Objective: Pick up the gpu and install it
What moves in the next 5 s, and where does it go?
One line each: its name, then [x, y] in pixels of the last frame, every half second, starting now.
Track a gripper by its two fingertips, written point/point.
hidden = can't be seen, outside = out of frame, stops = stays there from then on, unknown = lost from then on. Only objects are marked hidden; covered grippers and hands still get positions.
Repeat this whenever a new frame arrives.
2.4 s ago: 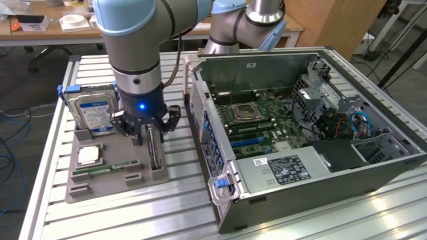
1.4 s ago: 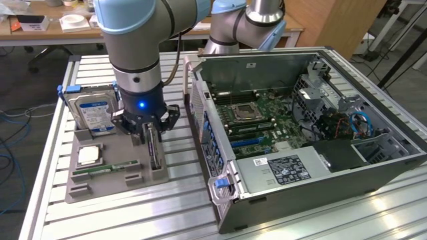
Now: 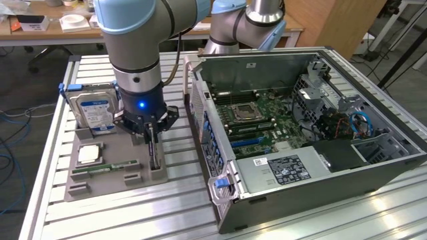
graphics card: [153, 148] [153, 147] [152, 147] [152, 146] [152, 143] [151, 139] [150, 134] [149, 130] [149, 127] [148, 126] [148, 122]
gripper: [155, 141]/[148, 142] [155, 141]/[148, 142] [155, 141]/[148, 142] [155, 140]/[148, 140] [155, 136]/[147, 136] [154, 131]/[146, 131] [153, 124]/[145, 125] [153, 120]/[145, 121] [153, 120]/[145, 121] [153, 120]/[145, 121] [152, 116]/[144, 116]

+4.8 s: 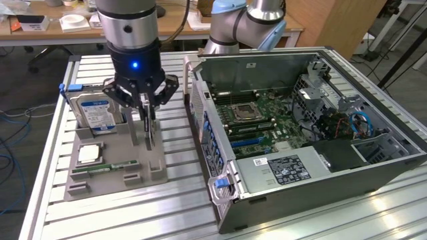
graphics card: [148, 125] [148, 119] [147, 114] [146, 110] [146, 109] [146, 109] [146, 108] [146, 108] [146, 108] [146, 106] [145, 103]
gripper: [152, 118]/[144, 118] [152, 112]/[143, 113] [151, 106]/[142, 107] [151, 104]/[142, 105] [151, 104]/[142, 104] stops

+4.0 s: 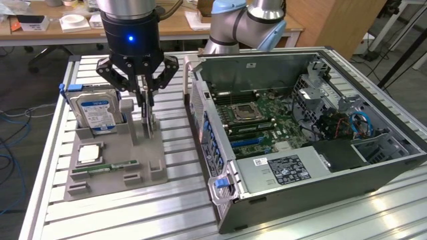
graphics card: [146, 108] [146, 106] [145, 103] [145, 101] [145, 98] [144, 95] [143, 89] [142, 81] [141, 75] [140, 71] [140, 71]
gripper: [151, 104]/[142, 104] [151, 103]/[142, 104] [150, 100]/[141, 101] [150, 97]/[141, 98] [149, 94]/[140, 94] [149, 91]/[140, 91] [148, 87]/[139, 88] [147, 77]/[137, 78] [147, 72]/[137, 73] [146, 68]/[136, 69] [147, 68]/[137, 69]

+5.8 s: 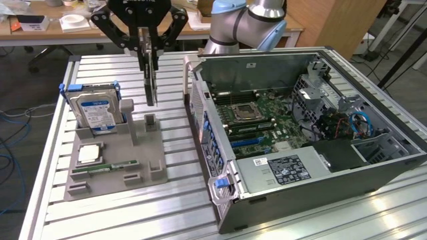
graphics card: [149, 70] [155, 69] [160, 69] [167, 69] [175, 68] [182, 68] [189, 67] [196, 67] [203, 67] [210, 67] [217, 67]
gripper: [155, 68]/[145, 68] [160, 67]/[150, 68] [165, 67]/[156, 67] [172, 67]/[162, 67] [178, 66]/[169, 67] [185, 66]/[175, 66] [191, 66]/[182, 66] [198, 65]/[189, 66] [205, 65]/[196, 65] [212, 65]/[203, 65] [219, 64]/[210, 65]

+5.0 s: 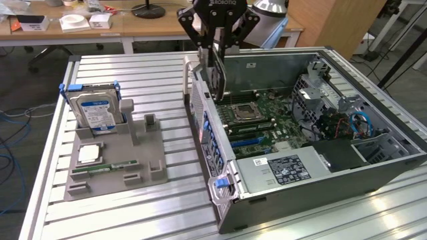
graphics card: [217, 67] [224, 66] [231, 66] [238, 66] [245, 65] [250, 65] [254, 65] [259, 65] [264, 65] [269, 65] [273, 65]
gripper: [219, 64]/[210, 65] [225, 64]/[217, 64] [231, 64]/[223, 64] [237, 63]/[229, 64] [243, 63]/[235, 63] [249, 63]/[241, 63] [254, 62]/[246, 63] [259, 62]/[252, 63] [264, 62]/[257, 62] [269, 62]/[262, 62] [274, 61]/[267, 62]

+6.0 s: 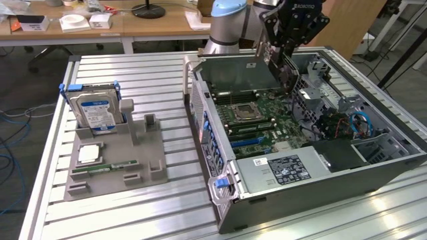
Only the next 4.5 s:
graphics card: [282, 65] [285, 64] [288, 64] [291, 64] stops
gripper: [283, 61]/[276, 61] [287, 61]/[280, 61] [290, 60]/[283, 61] [293, 60]/[287, 60] stops

